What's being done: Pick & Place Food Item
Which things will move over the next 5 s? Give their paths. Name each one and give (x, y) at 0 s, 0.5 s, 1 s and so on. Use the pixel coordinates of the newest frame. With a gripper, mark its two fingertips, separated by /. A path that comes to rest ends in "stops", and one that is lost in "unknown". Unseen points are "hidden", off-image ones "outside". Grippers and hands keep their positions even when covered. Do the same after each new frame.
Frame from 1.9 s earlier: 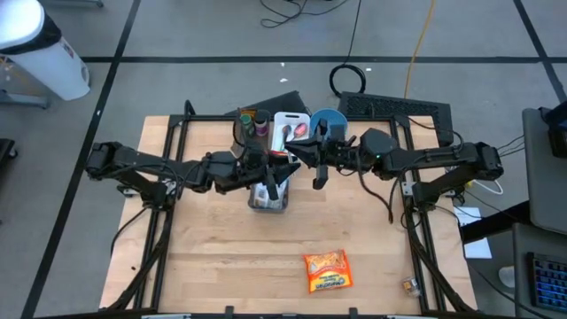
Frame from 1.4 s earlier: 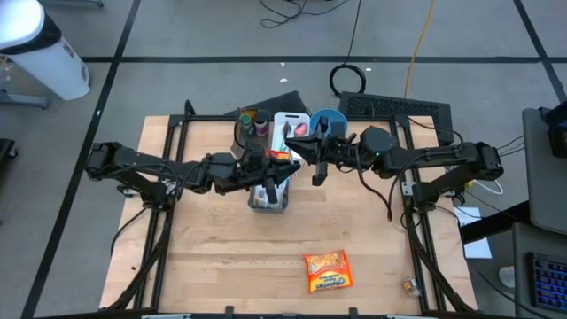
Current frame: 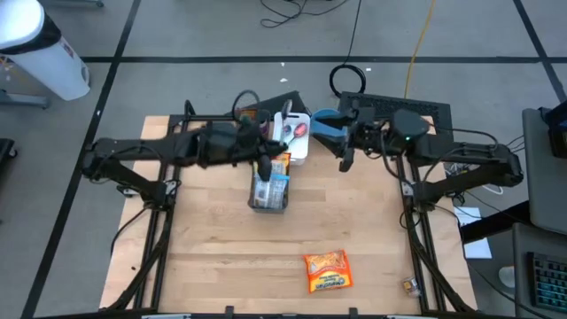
silver spoon: (283, 124) (289, 110) (290, 101) (291, 92) (292, 108) (293, 124) hidden hidden hidden hidden hidden
robot's left gripper: (288, 144)/(289, 145) (286, 127)/(287, 128) (290, 132)/(291, 133) (285, 111)/(287, 112) (288, 121)/(289, 122) (285, 139)/(286, 140) (286, 148)/(288, 149) (286, 145)/(288, 146) (286, 145)/(288, 145) (284, 150)/(286, 150) (285, 150)/(286, 150)
robot's right gripper: (313, 134)/(316, 120) (321, 141)/(325, 128) (321, 149)/(325, 138) (328, 144)/(332, 135) stops

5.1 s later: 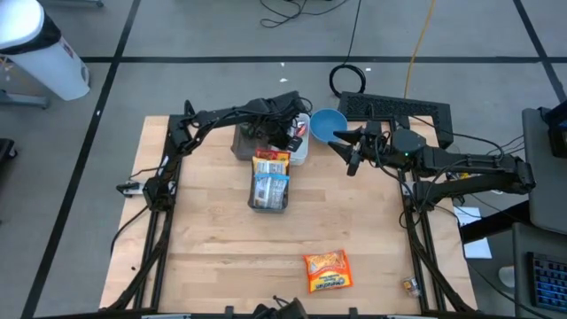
robot's left gripper: (285, 150)/(287, 150) (294, 147)/(297, 148) (301, 129)/(304, 130) (255, 104)/(257, 107) (219, 117)/(221, 120) (220, 117)/(221, 121) (223, 118)/(224, 122) (222, 118)/(224, 122) (223, 118)/(224, 122) (223, 116)/(224, 119) (229, 122)/(229, 125)
robot's right gripper: (328, 142)/(333, 133) (328, 142)/(333, 133) (328, 142)/(333, 133) (330, 134)/(336, 125) (333, 121)/(340, 114) (328, 121)/(336, 115) (323, 132)/(328, 124) (321, 143)/(325, 134) (321, 147)/(324, 138) (324, 135)/(329, 127) (318, 130)/(323, 123)

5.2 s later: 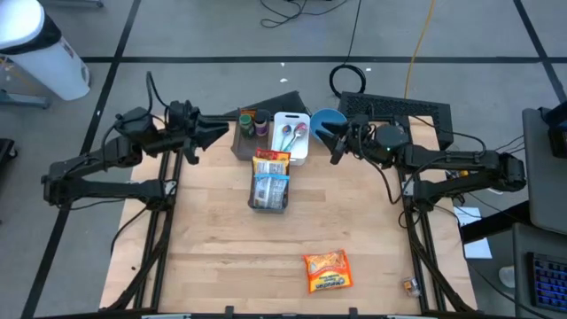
robot's left gripper: (231, 124)/(230, 128) (229, 106)/(227, 110) (245, 109)/(242, 113) (247, 124)/(236, 133) (234, 125)/(229, 136) (247, 122)/(243, 130) (255, 142)/(254, 152) (258, 179)/(258, 191) (258, 209)/(259, 219) (264, 207)/(264, 217) (263, 207)/(264, 217)
robot's right gripper: (316, 130)/(321, 124) (312, 153)/(313, 144) (313, 158)/(312, 148) (311, 146)/(312, 138) (303, 141)/(302, 134) (308, 145)/(303, 136) (319, 167)/(314, 157) (332, 211)/(333, 202) (346, 254)/(348, 248) (348, 259)/(352, 253) (343, 267)/(347, 260)

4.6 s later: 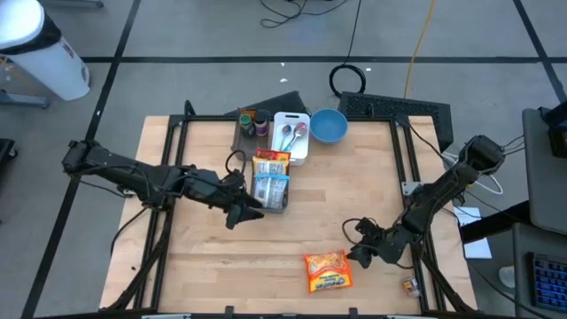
orange ramen packet: (328, 271) (328, 271) (328, 271) (327, 269) (324, 254) (325, 221) (315, 213) (307, 212) (304, 208) (302, 203) (300, 202)
robot's left gripper: (264, 207)/(265, 217) (263, 207)/(264, 217) (263, 209)/(264, 218) (263, 209)/(264, 218) (264, 205)/(265, 214) (269, 187)/(268, 196) (273, 159)/(272, 173) (299, 173)/(294, 188) (306, 183)/(300, 197) (305, 183)/(300, 196) (303, 188)/(301, 193)
robot's right gripper: (347, 258)/(351, 252) (343, 268)/(347, 262) (342, 266)/(344, 261) (342, 262)/(342, 262) (340, 247)/(340, 247) (335, 215)/(335, 215) (318, 206)/(318, 206) (311, 202)/(311, 202) (309, 201)/(309, 201) (305, 199)/(305, 199) (305, 199)/(305, 199)

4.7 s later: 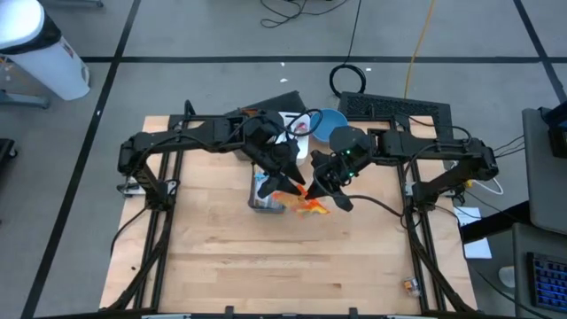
orange ramen packet: (300, 201) (300, 202) (299, 203) (296, 197) (293, 170) (292, 165) (288, 168) (288, 168) (295, 173) (304, 183) (308, 198)
robot's left gripper: (305, 185)/(301, 194) (302, 192)/(301, 193) (302, 192)/(302, 193) (301, 189)/(301, 189) (295, 159)/(295, 159) (296, 157)/(296, 157) (292, 159)/(292, 159) (293, 159)/(293, 159) (296, 147)/(295, 153) (299, 152)/(297, 162) (312, 167)/(308, 175)
robot's right gripper: (305, 199)/(305, 199) (304, 199)/(304, 199) (303, 198)/(303, 198) (309, 192)/(306, 183) (311, 175)/(310, 164) (310, 172)/(309, 164) (310, 171)/(310, 166) (312, 170)/(312, 170) (313, 172)/(313, 172) (317, 183)/(317, 183) (320, 197)/(320, 197)

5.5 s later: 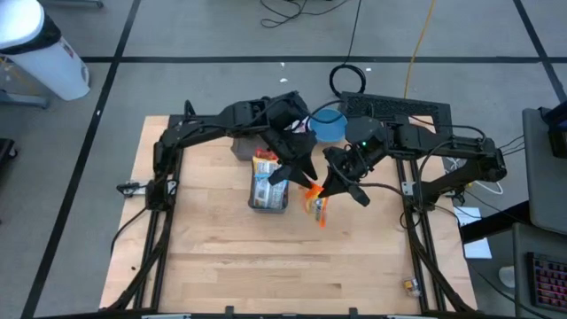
orange ramen packet: (315, 203) (318, 206) (317, 206) (306, 191) (294, 186) (282, 181) (270, 175) (268, 184) (268, 192) stops
robot's left gripper: (316, 181)/(311, 188) (315, 187)/(312, 192) (313, 190)/(313, 190) (306, 181)/(306, 182) (276, 166)/(276, 166) (271, 163)/(271, 163) (270, 170)/(270, 170) (270, 179)/(270, 179) (271, 186)/(271, 186) (274, 191)/(274, 191) (272, 192)/(272, 192)
robot's right gripper: (319, 197)/(319, 197) (317, 196)/(317, 196) (317, 196)/(317, 196) (315, 189)/(313, 183) (313, 172)/(313, 160) (316, 177)/(317, 167) (315, 170)/(316, 162) stops

